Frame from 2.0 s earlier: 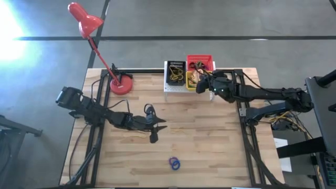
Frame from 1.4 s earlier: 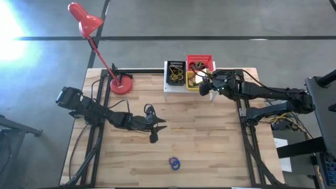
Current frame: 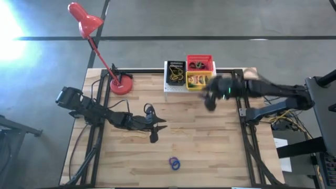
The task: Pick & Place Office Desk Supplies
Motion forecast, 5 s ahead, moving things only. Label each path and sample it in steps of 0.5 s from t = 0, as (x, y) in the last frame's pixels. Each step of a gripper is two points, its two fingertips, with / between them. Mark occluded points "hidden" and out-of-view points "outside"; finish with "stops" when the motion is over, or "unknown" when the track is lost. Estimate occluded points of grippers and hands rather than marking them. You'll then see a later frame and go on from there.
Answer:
yellow rubber band: (181, 131) (181, 131) (184, 132) (192, 130) (187, 125) (181, 123) (178, 123) (177, 113) (178, 97) (178, 80) (178, 74)
robot's left gripper: (166, 121)/(167, 126) (166, 122)/(167, 126) (166, 122)/(167, 126) (166, 121)/(167, 126) (172, 119)/(173, 124) (177, 120)/(177, 127) (176, 121)/(176, 128) (176, 122)/(176, 126) (174, 122)/(174, 122) (170, 93)/(170, 93) (175, 70)/(176, 71)
robot's right gripper: (199, 95)/(202, 90) (191, 135)/(191, 129) (182, 135)/(184, 130) (198, 132)/(198, 132) (192, 120)/(192, 120) (183, 122)/(183, 122) (180, 121)/(180, 121) (178, 119)/(178, 119) (181, 120)/(181, 119) (192, 119)/(194, 116) (186, 124)/(188, 121)

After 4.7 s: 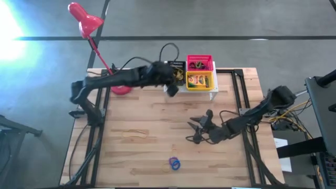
purple hair tie: (174, 161) (174, 161) (174, 161) (174, 161) (174, 161) (176, 145) (176, 135) stops
yellow rubber band: (170, 159) (170, 159) (170, 159) (170, 159) (171, 158) (178, 136) (183, 118) (179, 116) (173, 120) (176, 119) (176, 78)
robot's left gripper: (176, 79)/(176, 79) (171, 69)/(173, 72) (171, 100)/(173, 106) (162, 124)/(163, 130) (162, 119)/(164, 125) (164, 120)/(165, 125) (172, 116)/(174, 123) (177, 114)/(178, 124) (177, 116)/(178, 122) (177, 119)/(177, 119) (177, 76)/(177, 76)
robot's right gripper: (188, 122)/(190, 118) (186, 124)/(187, 121) (183, 133)/(184, 129) (174, 151)/(172, 146) (175, 151)/(174, 149) (178, 131)/(178, 131) (193, 105)/(194, 105) (179, 113)/(179, 113) (173, 116)/(173, 116) (180, 115)/(180, 114) (196, 115)/(197, 113)

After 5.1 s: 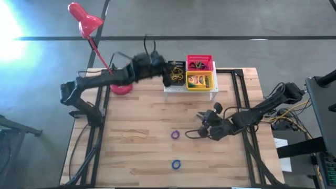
purple hair tie: (175, 135) (175, 135) (175, 135) (175, 135) (178, 136) (187, 142) (196, 131) (199, 83) (201, 65) stops
yellow rubber band: (176, 68) (177, 76) stops
robot's left gripper: (177, 66)/(177, 66) (172, 67)/(174, 71) (171, 83)/(173, 90) (172, 116)/(173, 123) (166, 113)/(168, 119) (166, 111)/(169, 117) (170, 110)/(173, 116) (170, 110)/(173, 116) (169, 111)/(172, 117) (170, 114)/(172, 120) (170, 118)/(172, 125)
robot's right gripper: (197, 115)/(198, 113) (198, 112)/(199, 110) (194, 112)/(195, 111) (175, 130)/(176, 126) (177, 133)/(177, 130) (184, 138)/(184, 138) (194, 112)/(195, 112) (204, 61)/(204, 61) (204, 61)/(207, 59) (190, 113)/(190, 109) (190, 149)/(190, 144)

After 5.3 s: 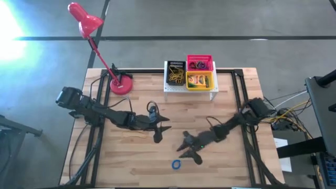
blue hair tie: (176, 165) (176, 164) (177, 164) (186, 161) (192, 152) (193, 147) (193, 148) (192, 145) (194, 118) (198, 85) (200, 65)
robot's left gripper: (170, 120)/(171, 127) (162, 128)/(164, 135) (162, 125)/(164, 132) (162, 125)/(164, 132) (162, 124)/(164, 131) (162, 121)/(165, 127) stops
robot's right gripper: (180, 157)/(178, 151) (180, 163)/(176, 158) (182, 162)/(179, 158) (186, 159)/(185, 158) (196, 137)/(196, 137) (195, 142)/(195, 139) (193, 146)/(193, 142) (193, 149)/(193, 148) (198, 71)/(198, 70) (203, 60)/(206, 58) (197, 110)/(197, 106)

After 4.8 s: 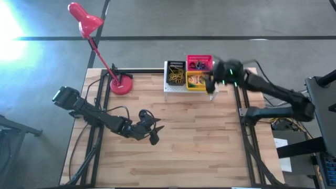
yellow rubber band: hidden hidden hidden hidden hidden (177, 92) (176, 80) (176, 75) stops
robot's left gripper: (161, 120)/(164, 126) (158, 125)/(159, 132) (146, 133)/(146, 139) (146, 132)/(146, 133) (167, 132)/(167, 132) (182, 91)/(182, 91) (174, 62)/(175, 63) (175, 73)/(176, 77) (171, 113)/(172, 118) (169, 111)/(170, 115) (170, 109)/(171, 113)
robot's right gripper: (200, 76)/(202, 73) (208, 142)/(207, 137) (200, 140)/(200, 135) (181, 139)/(181, 134) (190, 141)/(190, 137) (196, 131)/(196, 128) (193, 130)/(194, 127) (190, 127)/(191, 124) (188, 132)/(188, 130) (207, 122)/(207, 120) (213, 118)/(213, 117)

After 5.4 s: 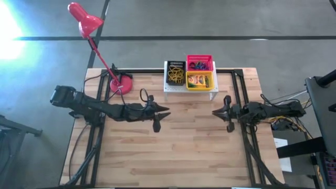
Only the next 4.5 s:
robot's left gripper: (170, 109)/(171, 113) (166, 112)/(167, 116) (138, 105)/(138, 109) (136, 111)/(136, 115) (133, 111)/(132, 115) stops

